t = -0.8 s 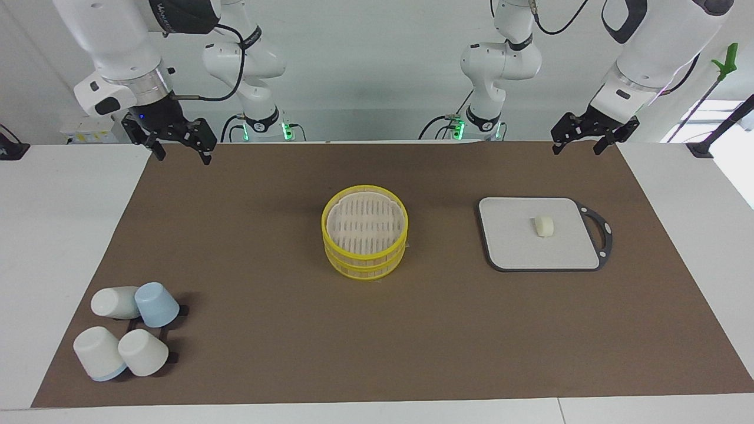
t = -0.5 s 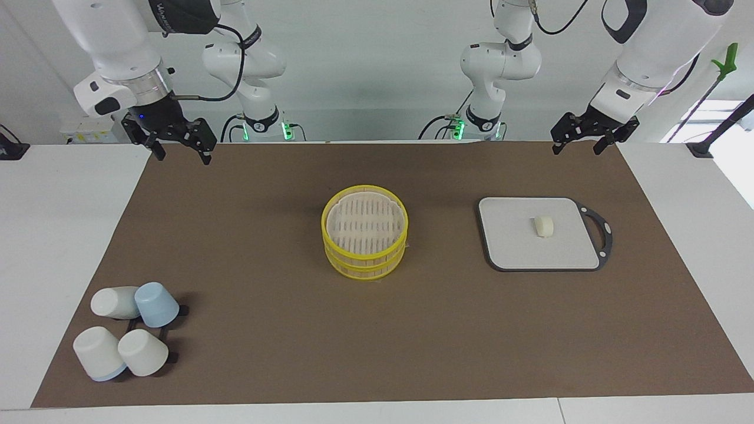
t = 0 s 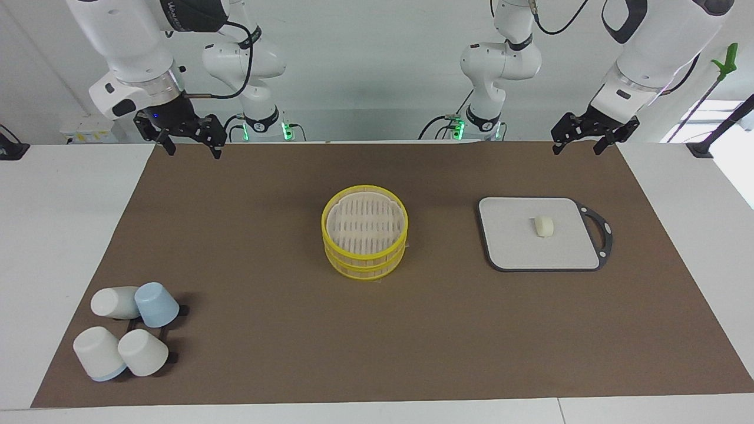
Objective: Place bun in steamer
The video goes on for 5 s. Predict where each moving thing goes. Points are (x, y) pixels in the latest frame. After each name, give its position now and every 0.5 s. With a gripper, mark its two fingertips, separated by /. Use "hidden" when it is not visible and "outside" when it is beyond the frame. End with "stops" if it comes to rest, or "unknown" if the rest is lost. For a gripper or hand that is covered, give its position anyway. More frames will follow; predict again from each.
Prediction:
white bun: (543, 226) (543, 226) (543, 226) (543, 226) (543, 226) (542, 227) (551, 219) (546, 207) (453, 216) (377, 232) (373, 240)
yellow-rimmed steamer lid: (365, 224) (365, 224) (365, 224) (365, 224) (365, 224) (365, 224) (364, 224) (353, 223) (258, 225) (173, 231) (160, 238)
robot's left gripper: (559, 152)/(597, 151) (555, 164)/(589, 163) (544, 181)/(576, 180) (530, 219)/(560, 219) (529, 224)/(559, 225) (535, 226)/(547, 227) (542, 225)/(551, 225) (540, 203)/(550, 202) (466, 214)/(476, 211) (362, 238)/(371, 235) (359, 244)/(381, 238)
robot's right gripper: (175, 152)/(217, 156) (211, 166)/(253, 165) (320, 218)/(358, 220) (380, 227)/(416, 229) (395, 219)/(428, 218) (398, 215)/(423, 213) (401, 218)/(406, 218) (398, 218)/(401, 217) (301, 210)/(305, 210) (214, 217)/(218, 217) (210, 222)/(214, 221)

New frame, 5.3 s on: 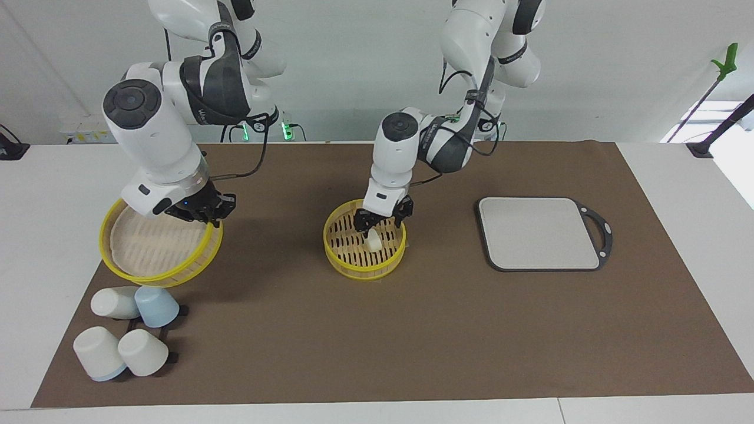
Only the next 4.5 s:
yellow-rimmed steamer lid: (161, 240) (240, 238) (357, 219) (361, 224) stops
robot's left gripper: (366, 237)/(396, 227) (504, 197)/(535, 186) (561, 159)/(598, 156) (561, 144)/(599, 142) (564, 147)/(602, 146) stops
robot's right gripper: (212, 224)/(216, 224) (295, 227)/(298, 226) (398, 210)/(402, 209) (399, 217)/(402, 216) (402, 218)/(405, 218) (396, 219)/(409, 216) (348, 218)/(385, 217) (211, 155)/(252, 161) (179, 147)/(218, 156) (169, 154)/(209, 161)

